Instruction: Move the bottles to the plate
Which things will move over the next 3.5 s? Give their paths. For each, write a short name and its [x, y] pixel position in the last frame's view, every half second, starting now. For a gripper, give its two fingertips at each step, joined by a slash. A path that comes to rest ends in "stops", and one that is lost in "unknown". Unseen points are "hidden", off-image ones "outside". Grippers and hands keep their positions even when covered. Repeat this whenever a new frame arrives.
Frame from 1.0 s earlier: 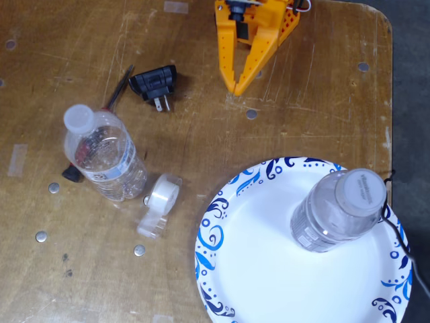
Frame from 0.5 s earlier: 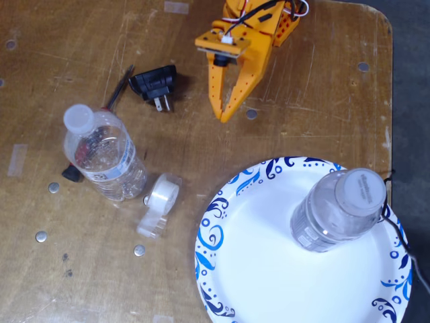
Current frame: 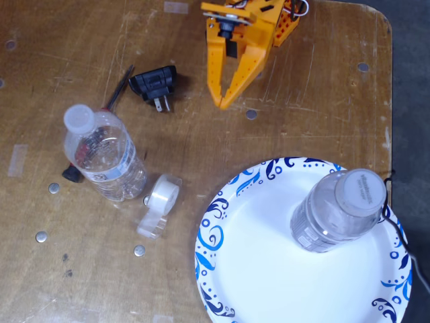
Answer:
clear water bottle with white cap: [107, 155] [107, 155] [107, 155] [107, 155] [108, 155] [106, 156] [112, 167] [214, 201]
gripper: [219, 106]/[219, 106] [165, 39]/[158, 38] [127, 75]/[87, 63] [88, 137]/[54, 118] [88, 146]/[56, 127] [74, 136]/[65, 130] [68, 106]/[55, 103] [240, 195]/[221, 195]

